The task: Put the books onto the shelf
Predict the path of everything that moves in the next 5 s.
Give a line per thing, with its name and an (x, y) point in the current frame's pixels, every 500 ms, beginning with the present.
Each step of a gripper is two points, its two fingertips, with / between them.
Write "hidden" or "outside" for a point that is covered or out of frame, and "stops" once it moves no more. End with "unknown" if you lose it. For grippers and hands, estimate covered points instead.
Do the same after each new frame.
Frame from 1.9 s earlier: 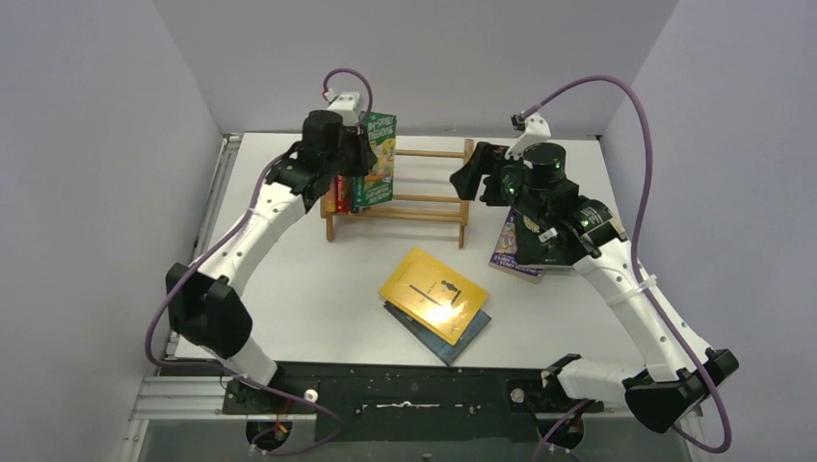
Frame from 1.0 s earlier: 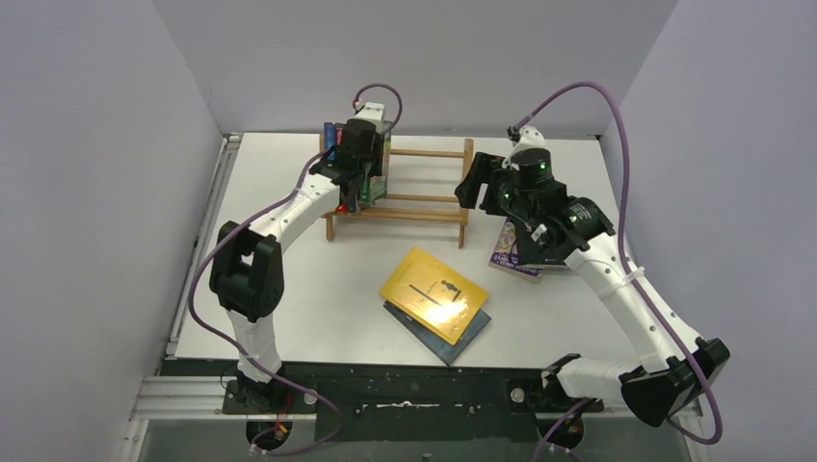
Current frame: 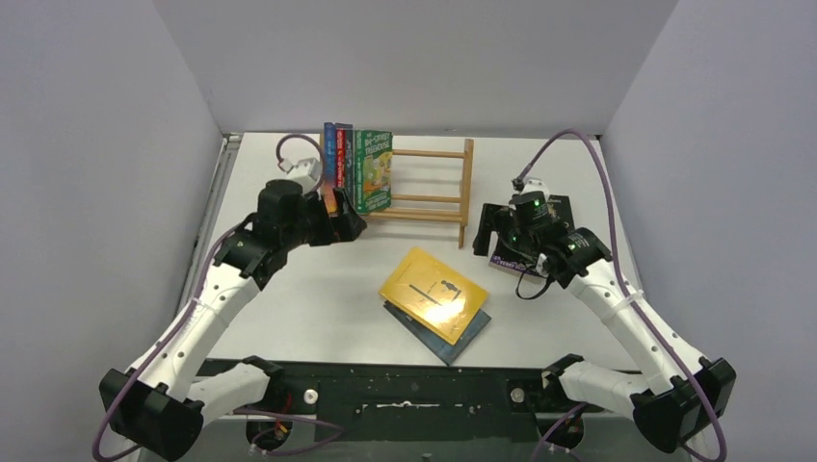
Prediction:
yellow book: (434, 295) (434, 295) (434, 295) (433, 297) (432, 300) (430, 303) (423, 307) (415, 309) (400, 286) (395, 236) (400, 191)
robot's left gripper: (329, 226)/(365, 223) (350, 277)/(379, 268) (368, 289)/(390, 274) (377, 290)/(391, 278) (381, 287)/(392, 276) (373, 294)/(390, 278) (374, 300)/(387, 285) (379, 301)/(384, 293) (369, 275)/(371, 272) (357, 219)/(358, 217) (361, 175)/(361, 172)
robot's right gripper: (474, 244)/(512, 249) (466, 276)/(501, 284) (457, 281)/(485, 293) (448, 271)/(462, 281) (446, 268)/(458, 276) (448, 287)/(466, 290) (452, 296)/(460, 297) (436, 300)/(444, 301) (441, 269)/(464, 272) (431, 214)/(459, 219) (420, 169)/(432, 181)

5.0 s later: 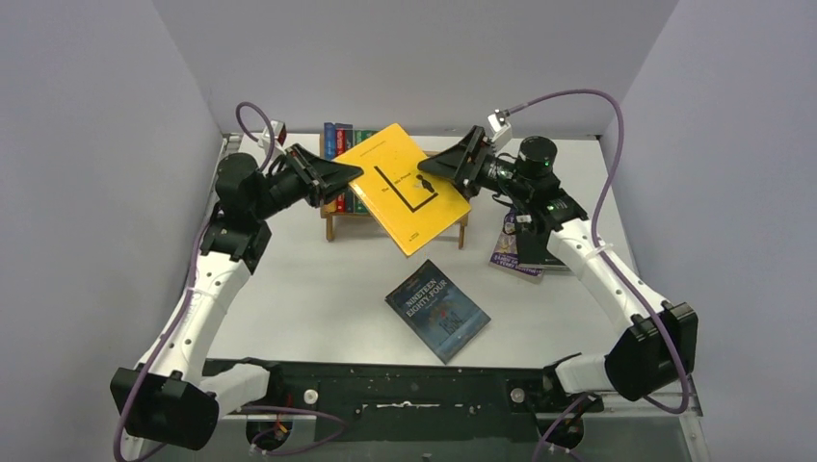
yellow book: (401, 189) (405, 177) (403, 177) (395, 173) (382, 165) (382, 160) (383, 168) stops
robot's left gripper: (361, 172)/(361, 169) (362, 167)/(363, 154) (386, 175)/(386, 171) (361, 180)/(363, 177) (372, 159)/(377, 159) (377, 153)/(382, 153) (375, 156)/(386, 158) (354, 144)/(377, 146) (325, 227)/(362, 217) (357, 299)/(388, 284) (375, 314)/(399, 297)
robot's right gripper: (419, 165)/(429, 177) (421, 151)/(421, 155) (424, 146)/(424, 150) (479, 142)/(491, 159) (495, 176)/(517, 190) (500, 190)/(525, 204) (500, 201)/(525, 215) (497, 219)/(524, 233) (471, 251)/(503, 261) (458, 284)/(490, 291) (451, 300)/(473, 305)

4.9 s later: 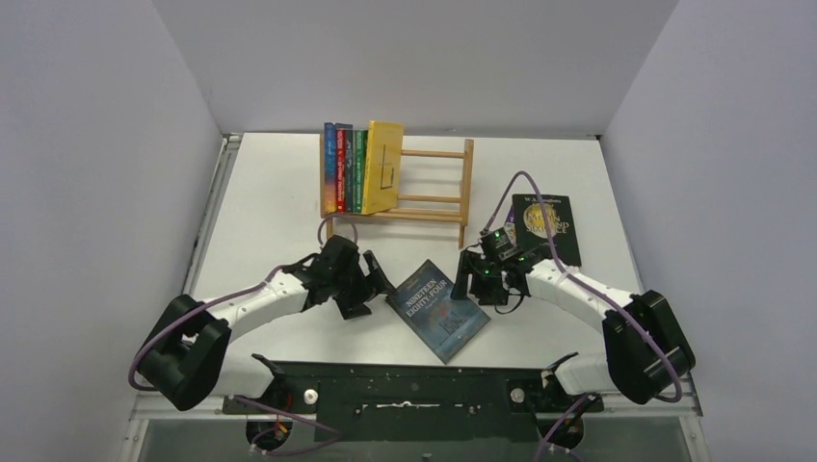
blue Nineteen Eighty-Four book: (438, 310) (427, 310) (426, 302) (426, 293) (432, 246) (431, 227) (432, 218) (433, 202) (418, 180) (404, 156) (403, 148)
robot's left gripper: (371, 310)/(396, 292) (389, 311)/(404, 298) (392, 308)/(405, 297) (381, 299)/(401, 280) (370, 275)/(386, 254) (395, 242)/(404, 224) (407, 232)/(414, 216) (416, 213)/(418, 206) (408, 187)/(410, 185) (382, 148)/(386, 148) (393, 150)/(398, 150)
robot's right gripper: (453, 296)/(479, 302) (448, 304)/(459, 307) (442, 298)/(454, 301) (446, 285)/(450, 286) (457, 243)/(460, 245) (453, 225)/(455, 227) (453, 216)/(455, 219) (456, 207)/(458, 209) (461, 197)/(480, 208) (491, 199)/(518, 211) (508, 203)/(534, 217)

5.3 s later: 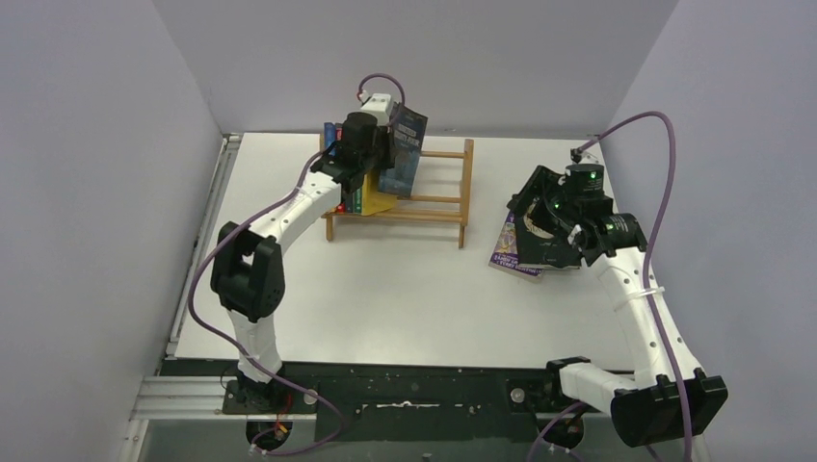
blue Nineteen Eighty-Four book: (402, 151) (401, 162) (399, 165) stops
black book with gold moon: (546, 231) (546, 231) (546, 231) (546, 231) (546, 231) (546, 231) (546, 231) (545, 230) (537, 221) (537, 218) (549, 208)
robot's left gripper: (390, 151)/(395, 151) (384, 164)/(388, 165) (381, 168)/(388, 169) (373, 169)/(388, 169) (371, 177)/(392, 173) (354, 190)/(381, 185) (365, 213)/(393, 209) (367, 214)/(395, 209) (372, 211)/(398, 202) (375, 212)/(399, 201) (382, 211)/(403, 196)
robot's right gripper: (511, 204)/(537, 218) (509, 208)/(535, 222) (506, 212)/(532, 226) (505, 215)/(531, 229) (507, 215)/(533, 229) (560, 213)/(588, 238) (571, 240)/(595, 270) (557, 237)/(573, 268) (558, 231)/(562, 252) (562, 230)/(562, 237) (575, 215)/(576, 221)

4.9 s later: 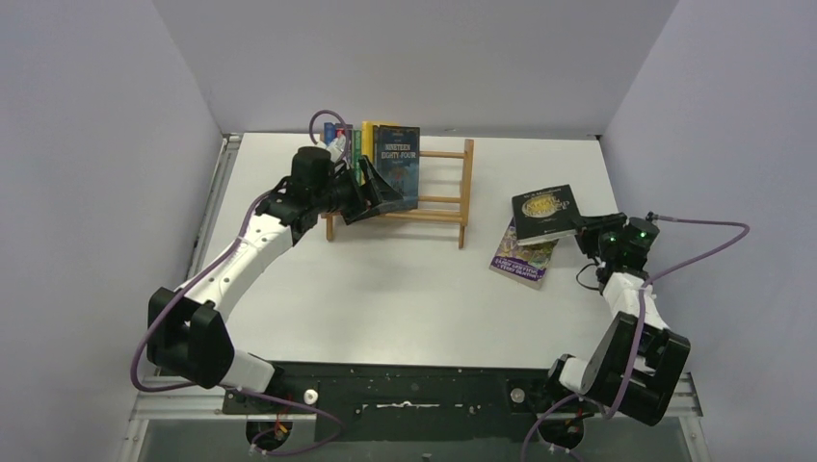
black book with gold moon: (548, 214) (539, 161) (503, 123) (458, 135) (405, 151) (386, 156) (398, 152) (406, 163) (402, 163) stops
robot's left gripper: (380, 211)/(401, 198) (396, 198)/(412, 178) (421, 158)/(432, 137) (424, 149)/(427, 142) (395, 141)/(397, 139) (368, 155)/(372, 155) (389, 145)/(394, 146) (399, 158)/(403, 159) (394, 158)/(399, 159) (379, 154)/(395, 154) (347, 138)/(377, 135)
robot's right gripper: (573, 218)/(575, 224) (588, 167)/(587, 173) (519, 137)/(518, 143) (488, 146)/(487, 151) (504, 137)/(509, 157) (523, 167)/(542, 185) (522, 182)/(544, 200) (523, 191)/(545, 210) (523, 195)/(546, 214) (523, 197)/(546, 216) (538, 212)/(563, 233)

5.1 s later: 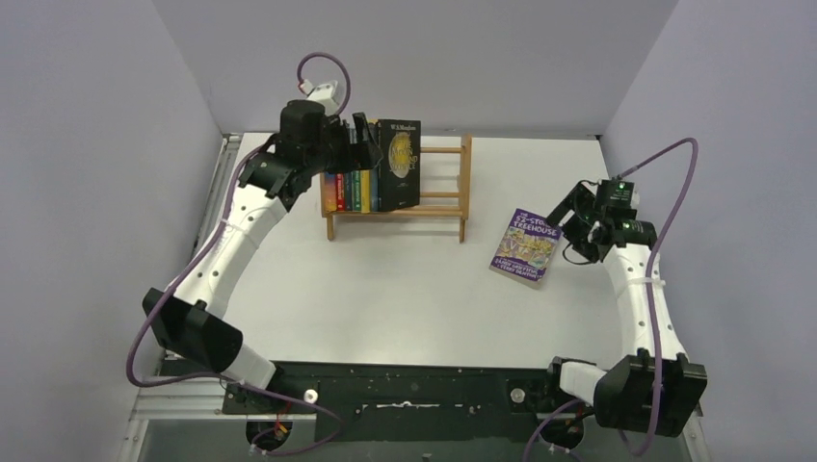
purple Treehouse book: (526, 248) (526, 248) (525, 246) (523, 243) (522, 246) (514, 250) (502, 250) (496, 233) (488, 217) (479, 200) (471, 186)
robot's left gripper: (348, 157)/(380, 154) (342, 193)/(378, 190) (334, 190)/(369, 185) (334, 195)/(368, 189) (398, 226)/(425, 215) (433, 258)/(457, 235) (470, 265)/(488, 236) (491, 246)/(497, 227) (473, 231)/(480, 213) (472, 205)/(478, 188) (465, 199)/(471, 182)
robot's right gripper: (548, 222)/(575, 246) (544, 252)/(570, 275) (533, 261)/(549, 274) (539, 256)/(541, 258) (539, 234)/(541, 237) (533, 234)/(534, 237) (523, 237)/(524, 240) (521, 236)/(522, 239) (523, 221)/(536, 244) (507, 197)/(516, 228) (516, 175)/(525, 205)

